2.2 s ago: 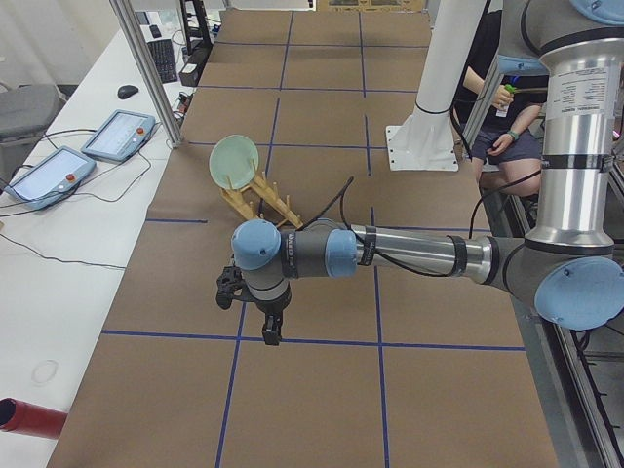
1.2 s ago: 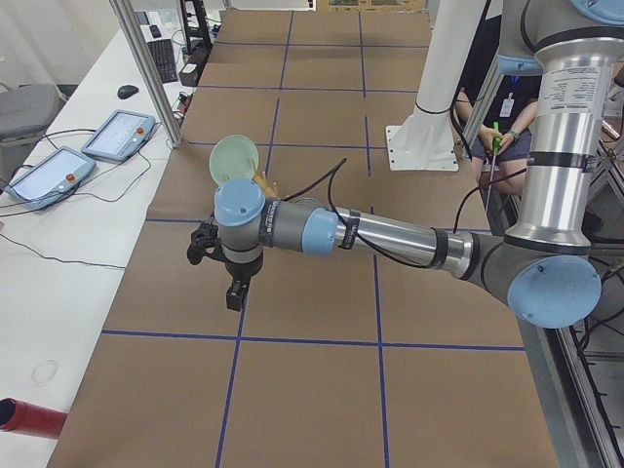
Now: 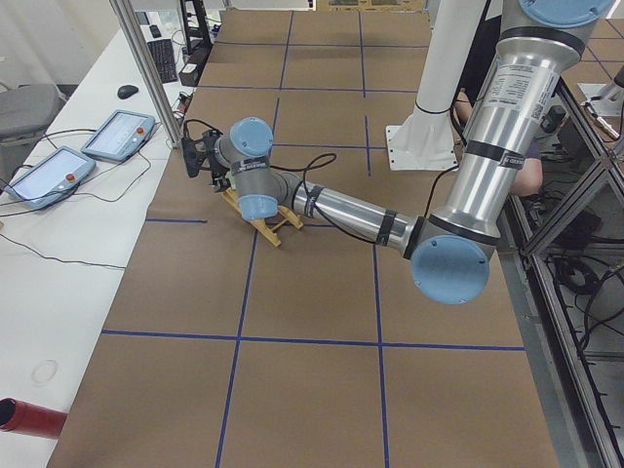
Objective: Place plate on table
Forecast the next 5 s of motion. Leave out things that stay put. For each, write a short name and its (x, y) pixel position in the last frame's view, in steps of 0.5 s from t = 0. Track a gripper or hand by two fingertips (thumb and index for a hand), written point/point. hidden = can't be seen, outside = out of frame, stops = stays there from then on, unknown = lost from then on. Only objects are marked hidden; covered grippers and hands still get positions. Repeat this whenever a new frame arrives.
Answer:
pale green plate: (234, 162) (234, 162) (234, 162) (234, 161) (232, 159) (231, 157) (230, 151) (228, 141) (238, 130) (264, 128) (286, 145)
robot's left gripper: (211, 182)/(205, 151) (230, 157)/(219, 130) (239, 153)/(229, 129) (238, 148)/(232, 131) (234, 143)/(232, 137) (231, 134)/(230, 133) (231, 125)/(230, 124) (226, 109)/(226, 108) (234, 97)/(234, 96) (271, 102)/(271, 101) (303, 126)/(303, 126)

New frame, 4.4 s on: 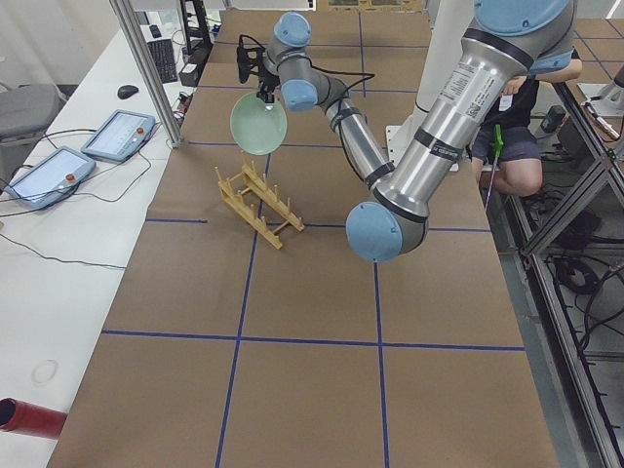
pale green plate: (258, 124) (280, 140) (301, 157) (312, 169) (316, 172) (319, 174) stops
human hand on the left: (513, 90)/(506, 94) (510, 90)/(503, 94) (507, 91)/(500, 94) (506, 91)/(499, 95) (508, 91)/(501, 95) (511, 91)/(504, 95) (512, 95)/(505, 100) (508, 112)/(502, 118) (504, 128)/(500, 137) (503, 137)/(500, 146) (503, 139)/(503, 149)
robot's left gripper: (260, 97)/(260, 96) (297, 120)/(297, 120) (312, 144)/(313, 143) (323, 153)/(323, 153) (320, 149)/(326, 141) (291, 132)/(297, 117) (247, 162)/(257, 143) (233, 266)/(249, 238) (272, 347)/(283, 312) (281, 363)/(291, 327) (280, 364)/(289, 327)

